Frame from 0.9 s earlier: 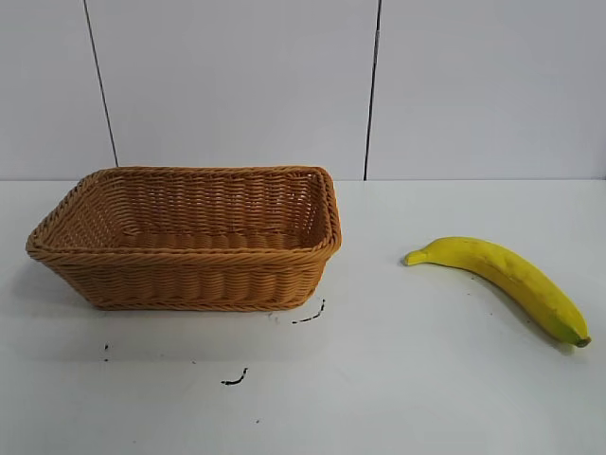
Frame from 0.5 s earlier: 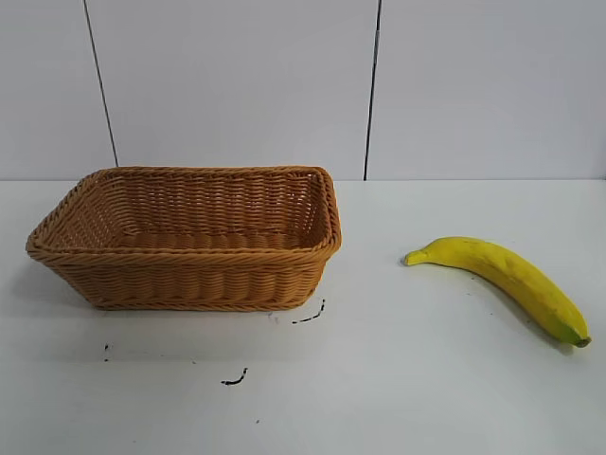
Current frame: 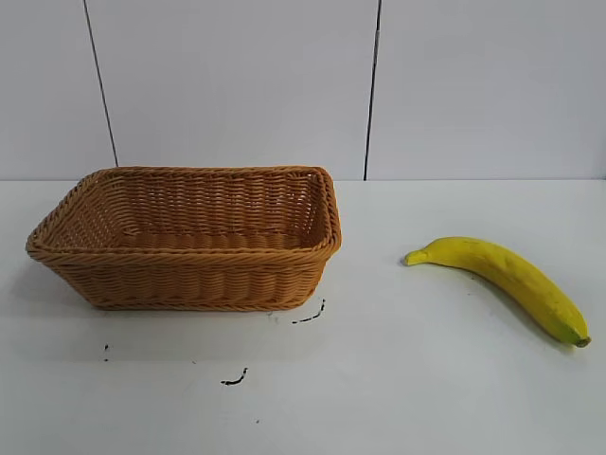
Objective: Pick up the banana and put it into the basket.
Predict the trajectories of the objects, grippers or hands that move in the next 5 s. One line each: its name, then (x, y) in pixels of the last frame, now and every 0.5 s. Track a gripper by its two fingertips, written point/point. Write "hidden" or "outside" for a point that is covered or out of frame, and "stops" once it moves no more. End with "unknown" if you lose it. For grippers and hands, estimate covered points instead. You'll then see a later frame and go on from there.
yellow banana: (508, 278) (508, 278) (508, 278) (508, 278) (508, 278) (511, 277) (530, 233) (523, 153) (506, 106) (371, 104) (243, 130)
robot's right gripper: outside outside (554, 153)/(602, 139) (504, 252)/(546, 238) (498, 289)/(538, 275) (508, 284)/(527, 279) (525, 242)/(543, 237) (522, 147)/(543, 143) (500, 115)/(520, 111) (373, 114)/(389, 107) (246, 148)/(261, 137)

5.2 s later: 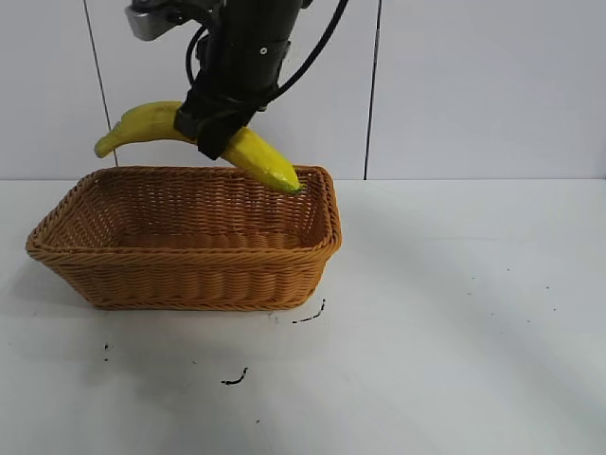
yellow banana: (203, 140) (202, 184) (202, 210) (223, 238) stops
robot's right gripper: (215, 151)/(229, 138) (212, 194)/(222, 178) (212, 220)/(222, 204) (200, 197)/(230, 164) (232, 114)/(280, 103) (401, 107)/(446, 103) (492, 114)/(539, 117) (523, 132)/(576, 136) outside outside outside

